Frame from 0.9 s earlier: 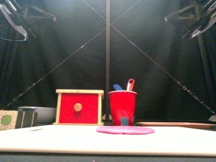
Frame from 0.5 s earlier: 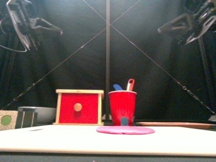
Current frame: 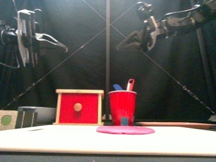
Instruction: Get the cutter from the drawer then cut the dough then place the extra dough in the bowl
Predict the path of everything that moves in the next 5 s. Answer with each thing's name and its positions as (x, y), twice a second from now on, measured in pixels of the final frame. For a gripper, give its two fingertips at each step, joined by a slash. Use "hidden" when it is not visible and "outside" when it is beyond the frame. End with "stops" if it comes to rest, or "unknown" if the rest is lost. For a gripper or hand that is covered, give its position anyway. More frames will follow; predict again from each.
left gripper: (67, 50)/(65, 51) (82, 74)/(81, 76) (84, 92)/(82, 94) (82, 97)/(76, 105) (81, 100)/(73, 110) (82, 103)/(73, 113) (83, 106)/(75, 115) (83, 107)/(77, 113) (83, 107)/(77, 113) (83, 107)/(76, 113) (82, 106)/(75, 113)
right gripper: (117, 48)/(119, 49) (91, 69)/(93, 70) (80, 85)/(82, 85) (80, 89)/(82, 90) stops

